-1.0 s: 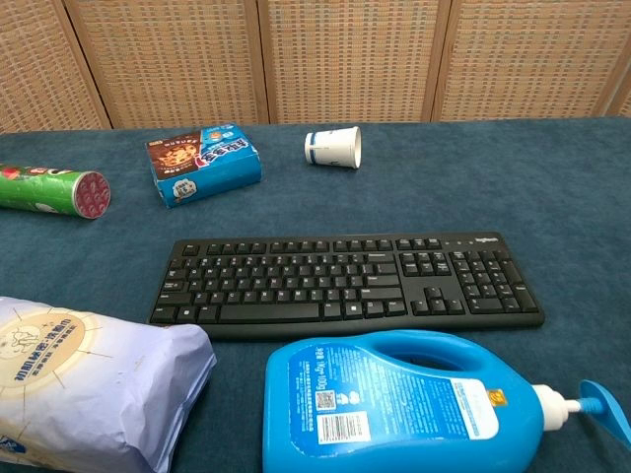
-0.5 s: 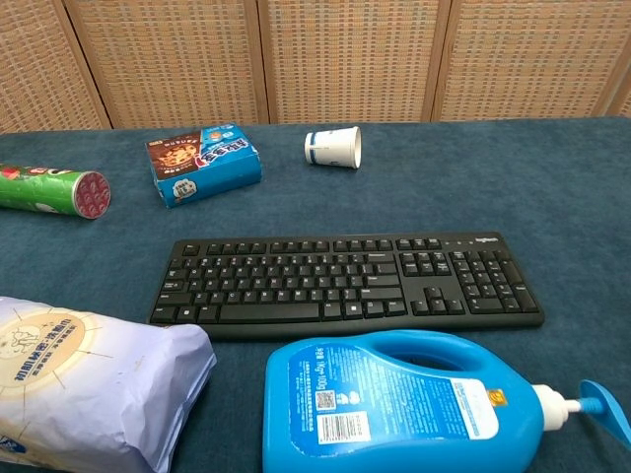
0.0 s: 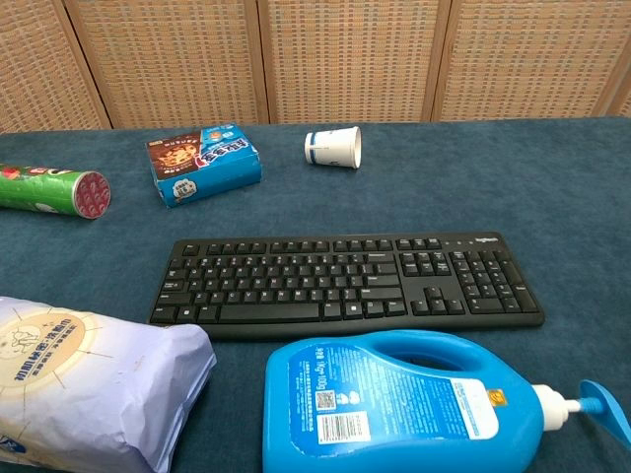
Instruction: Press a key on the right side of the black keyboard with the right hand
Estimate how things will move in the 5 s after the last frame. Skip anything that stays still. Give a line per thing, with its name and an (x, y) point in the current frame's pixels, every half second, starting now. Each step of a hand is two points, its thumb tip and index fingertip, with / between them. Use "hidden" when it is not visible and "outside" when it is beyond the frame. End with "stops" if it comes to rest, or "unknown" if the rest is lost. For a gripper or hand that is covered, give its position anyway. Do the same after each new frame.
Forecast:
right silver robot hand: outside outside outside (610, 199)/(539, 181) (556, 226)/(492, 233) (518, 256)/(468, 265) (512, 268)/(468, 277) (514, 275)/(472, 283) (520, 276)/(478, 285) (518, 279)/(475, 288) (516, 282)/(474, 290)

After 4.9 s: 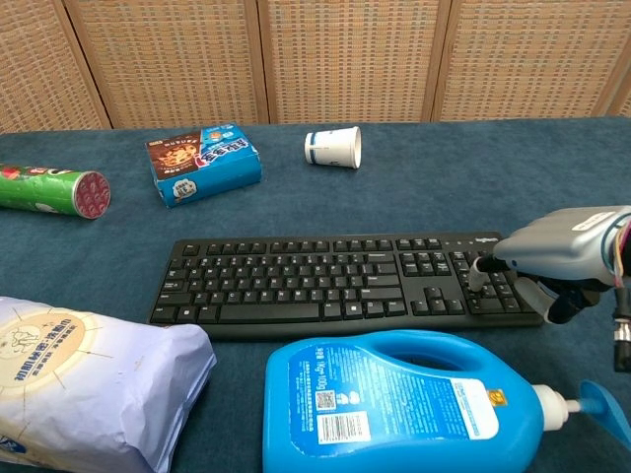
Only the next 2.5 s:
right silver robot hand: (517, 282)/(474, 290) (515, 284)/(473, 292) (515, 286)/(472, 294) (521, 256)/(475, 265) (581, 169)/(507, 131) outside

